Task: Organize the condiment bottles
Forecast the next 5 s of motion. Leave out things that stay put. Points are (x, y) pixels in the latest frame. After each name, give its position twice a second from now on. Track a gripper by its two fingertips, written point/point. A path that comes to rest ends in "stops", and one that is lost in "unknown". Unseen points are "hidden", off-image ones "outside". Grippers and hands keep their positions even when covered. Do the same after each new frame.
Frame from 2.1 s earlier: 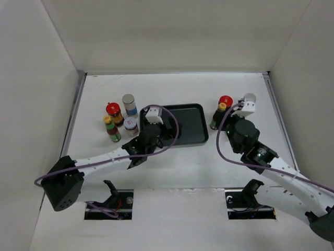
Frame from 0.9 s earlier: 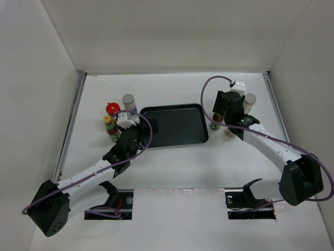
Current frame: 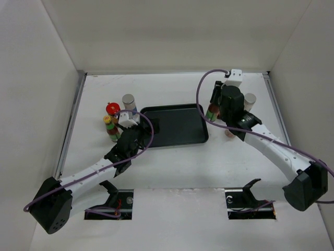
green-label sauce bottle with yellow cap: (214, 108) (197, 106) (194, 106) stops
tall white shaker with blue label: (130, 106) (130, 106) (130, 106) (130, 106) (130, 106) hidden hidden hidden hidden hidden (178, 107)
robot's left gripper: (142, 123)/(158, 118) (142, 124)/(158, 119) (142, 124)/(159, 120) (138, 122)/(155, 117) (131, 114)/(141, 111) (120, 103)/(138, 97) (124, 98)/(139, 92) (119, 98)/(134, 92) (123, 100)/(134, 96) (134, 88)/(146, 85) (162, 94)/(173, 94)
robot's right gripper: (215, 89)/(222, 90) (196, 94)/(202, 94) (193, 93)/(199, 92) (189, 88)/(205, 88) (201, 109)/(203, 109) (198, 113)/(205, 113) (198, 112)/(207, 113) (199, 113)/(208, 114) (198, 113)/(208, 114) (196, 112)/(210, 114) (207, 109)/(221, 113)

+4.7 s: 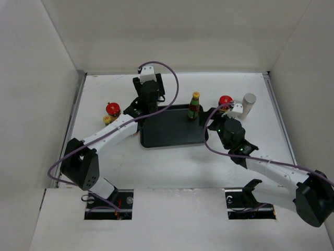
green-label sauce bottle with yellow cap: (112, 129) (112, 129) (112, 129) (112, 129) hidden hidden (112, 129) (113, 128) (131, 113) (155, 103) (164, 105)
robot's left gripper: (145, 84)/(157, 82) (168, 98)/(179, 98) (171, 96)/(187, 97) (160, 94)/(171, 94) (107, 110)/(122, 103) (101, 121)/(114, 114) (102, 121)/(112, 116) (104, 121)/(111, 118) (108, 96)/(116, 92) (150, 91)/(158, 90) (159, 92)/(166, 92)
robot's right gripper: (200, 111)/(215, 114) (207, 109)/(221, 113) (206, 110)/(220, 114) (210, 111)/(215, 112) (204, 114)/(212, 115) stops

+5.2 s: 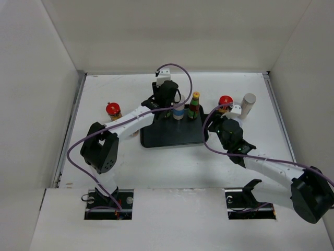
small white-lidded jar: (131, 127) (131, 127) hidden hidden hidden hidden hidden hidden (150, 114) stops
robot's left gripper: (161, 94)/(168, 93) (155, 91)/(171, 89) (123, 114)/(139, 109) (122, 128)/(137, 123) (125, 125)/(137, 122) (140, 104)/(153, 102) (144, 112)/(156, 111) (134, 107)/(151, 104) (109, 115)/(126, 106) (107, 117)/(122, 108) (109, 119)/(121, 113)
robot's right gripper: (202, 114)/(211, 116) (202, 115)/(211, 116) (201, 114)/(212, 116) (200, 114)/(212, 116) (199, 115)/(211, 116) (197, 115)/(210, 117) (197, 115)/(210, 117) stops

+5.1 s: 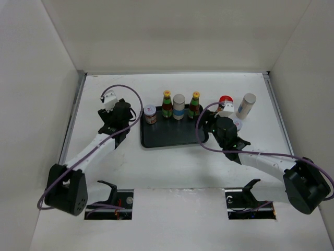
red-lidded sauce jar: hidden (145, 121) hidden hidden (153, 126) (153, 126) (153, 126) (153, 126) (153, 126) (152, 126) (150, 127)
red-lidded sauce jar: (223, 107) (223, 107) (223, 107) (223, 107) (223, 107) (223, 107) (223, 108) (213, 113) (192, 122) (174, 126) (167, 123)
robot's left gripper: (110, 117)/(123, 111) (137, 122)/(151, 120) (144, 124)/(157, 123) (144, 125)/(162, 122) (132, 123)/(141, 120) (125, 126)/(133, 121) (125, 128)/(134, 122) (124, 128)/(135, 121) stops
robot's right gripper: (195, 116)/(208, 117) (195, 116)/(208, 117) (196, 115)/(208, 116) (197, 114)/(210, 115) (225, 96)/(235, 100) (219, 102)/(235, 106) (218, 102)/(232, 105) (222, 103)/(236, 106) (187, 116)/(200, 114) (164, 121)/(177, 118) (171, 110)/(184, 108)

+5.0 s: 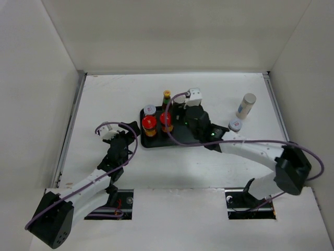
small white-lidded jar: (233, 129) (233, 129) (233, 129) hidden hidden hidden (180, 127) stops
tall white shaker with silver lid: (246, 106) (246, 106) (246, 106) (246, 106) (246, 106) (246, 106) hidden hidden (231, 109) (202, 118) (194, 124)
robot's right gripper: (171, 110)/(184, 108) (230, 115)/(247, 123) (228, 124)/(241, 130) (219, 120)/(231, 123) (180, 121)/(192, 120) (171, 122)/(188, 120) (233, 94)/(245, 100) (240, 97)/(256, 105) (239, 101)/(251, 106) (195, 114)/(207, 114) (187, 114)/(205, 113)

